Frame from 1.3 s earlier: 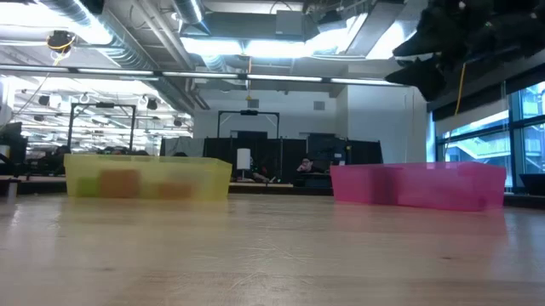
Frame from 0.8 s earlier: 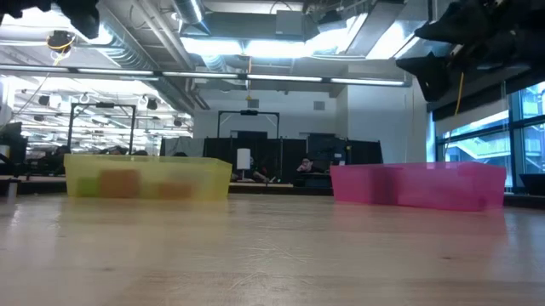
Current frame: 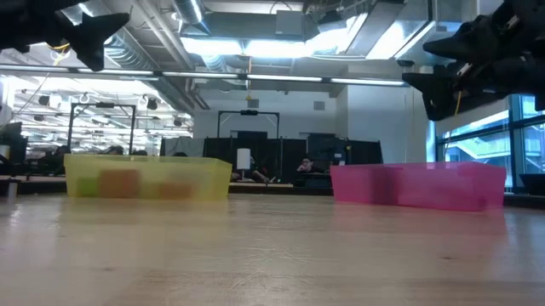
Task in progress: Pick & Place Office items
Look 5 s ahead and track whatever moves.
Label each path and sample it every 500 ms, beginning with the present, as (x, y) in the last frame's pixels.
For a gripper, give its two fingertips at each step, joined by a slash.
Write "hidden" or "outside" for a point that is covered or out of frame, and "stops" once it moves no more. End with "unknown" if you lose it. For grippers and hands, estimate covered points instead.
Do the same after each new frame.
robot's left gripper: (129, 18)/outside (130, 71)/(138, 60) (118, 79)/(130, 70) stops
robot's right gripper: (423, 47)/(402, 76) (394, 93)/(396, 110) (394, 99)/(399, 114) stops

